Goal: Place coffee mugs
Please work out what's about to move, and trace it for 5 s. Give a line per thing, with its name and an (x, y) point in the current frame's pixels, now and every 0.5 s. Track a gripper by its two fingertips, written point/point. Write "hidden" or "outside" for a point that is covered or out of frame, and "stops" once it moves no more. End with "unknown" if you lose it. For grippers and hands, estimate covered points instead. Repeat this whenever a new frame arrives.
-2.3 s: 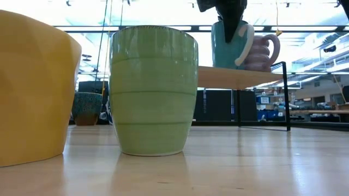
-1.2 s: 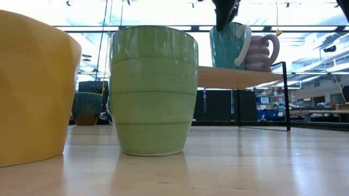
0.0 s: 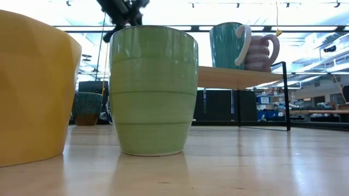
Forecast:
left gripper: (129, 57)/(142, 56) (127, 79)/(142, 78) (127, 98)/(144, 97) (134, 108)/(147, 107) (139, 109)/(144, 108) (141, 95)/(146, 94) (144, 74)/(150, 73) (151, 48)/(155, 47) (153, 51)/(158, 50) (158, 50)/(163, 48) (167, 48)/(171, 47)

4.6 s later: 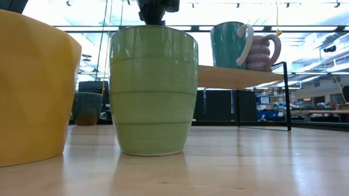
blue and white patterned mug: hidden hidden hidden hidden (187, 54) (190, 54) (190, 54) (190, 54) (190, 54) (195, 54) (200, 55)
left gripper: (160, 49)/(165, 48) (169, 47)/(173, 46) (179, 46)/(184, 45) (192, 46)/(195, 44) (198, 45)/(202, 43) (198, 44)/(204, 41) (183, 49)/(189, 47) (169, 53)/(173, 52) (177, 55)/(181, 54) (184, 55)/(188, 54) (188, 55)/(192, 54)

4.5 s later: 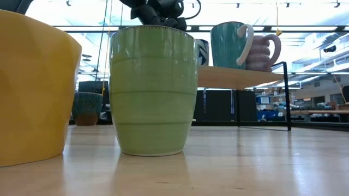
blue and white patterned mug: (195, 54) (200, 55) (205, 55) (209, 56) stops
left gripper: (184, 55)/(188, 54) (188, 55)/(192, 54) (193, 55)/(196, 53) (196, 54)/(199, 53) (193, 54)/(196, 53) (164, 56)/(169, 55) (131, 61)/(138, 60) (98, 79)/(107, 77) (94, 98)/(107, 97) (96, 107)/(106, 107) (99, 105)/(105, 105)

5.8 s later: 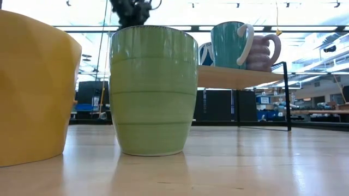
speckled teal mug with brown base: hidden (146, 34) (162, 42) hidden hidden hidden hidden hidden hidden hidden hidden
left gripper: (134, 51)/(139, 50) (160, 31)/(166, 28) (179, 39)/(184, 37) (169, 48)/(173, 46) (169, 47)/(177, 46) (165, 47)/(175, 45) (155, 47)/(163, 45) (145, 46)/(152, 45) (148, 49)/(154, 47) (159, 52)/(164, 51) (156, 50)/(162, 48)

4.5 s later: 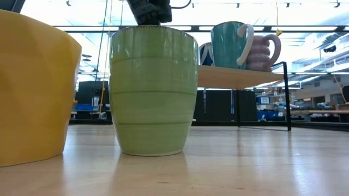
left gripper: (159, 52)/(164, 51) (156, 50)/(162, 48) (148, 41)/(156, 40) (125, 16)/(139, 17) outside outside (3, 19)/(20, 7) outside (11, 63)/(35, 60) (17, 74)/(34, 72) (23, 85)/(32, 83)

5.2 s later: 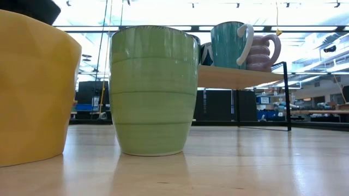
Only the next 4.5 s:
light blue mug: hidden (58, 10) (102, 12) (129, 29) hidden hidden hidden hidden hidden hidden
left gripper: (26, 78)/(33, 76) outside (119, 5)/(115, 2) (133, 26)/(129, 23) (145, 47)/(141, 45) (153, 54)/(143, 52) outside outside outside outside

